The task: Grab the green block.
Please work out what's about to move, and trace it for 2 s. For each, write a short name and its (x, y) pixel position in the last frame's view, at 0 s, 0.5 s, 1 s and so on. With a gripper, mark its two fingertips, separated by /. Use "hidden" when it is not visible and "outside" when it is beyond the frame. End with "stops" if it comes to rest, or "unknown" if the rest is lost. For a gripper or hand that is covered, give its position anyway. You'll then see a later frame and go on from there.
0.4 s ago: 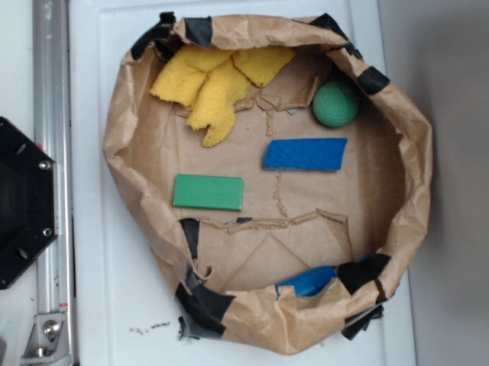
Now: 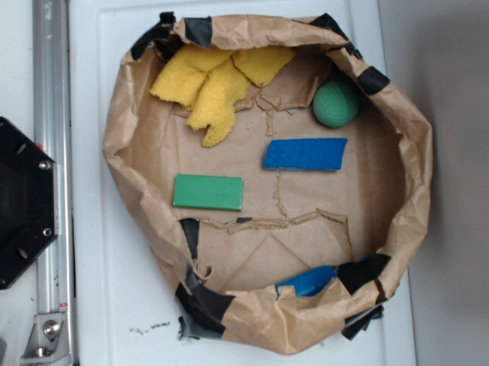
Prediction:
green rectangular block: (209, 192) (209, 192) (211, 191) (216, 189) (222, 187)
black robot gripper: outside (154, 156)/(227, 159) (256, 147)/(332, 150) (216, 154)/(294, 162) (177, 160)/(256, 174)

